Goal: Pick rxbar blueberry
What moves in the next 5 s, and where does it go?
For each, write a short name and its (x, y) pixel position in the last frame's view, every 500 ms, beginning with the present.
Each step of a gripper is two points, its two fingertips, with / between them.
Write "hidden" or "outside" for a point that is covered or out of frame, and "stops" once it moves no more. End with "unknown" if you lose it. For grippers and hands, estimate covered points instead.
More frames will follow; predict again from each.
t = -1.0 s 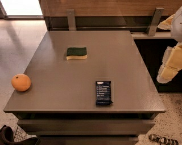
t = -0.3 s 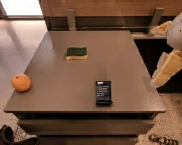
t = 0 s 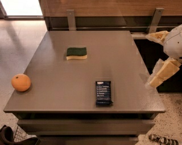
robot gripper: (146, 37)/(147, 87) (127, 43)/(129, 91) (111, 49)/(117, 95) (111, 52)/(117, 97) (111, 59)/(115, 103) (109, 64)/(113, 106) (107, 68)/(111, 110) (105, 73)/(110, 111) (102, 76)/(107, 108) (100, 82)/(104, 104) (99, 82)/(103, 103)

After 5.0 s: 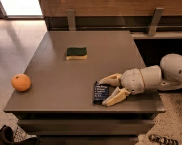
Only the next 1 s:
dark blue snack bar: (101, 93) (104, 83) (107, 73)
robot gripper: (99, 82)/(103, 103) (101, 72)/(106, 94) (104, 61)/(110, 85)

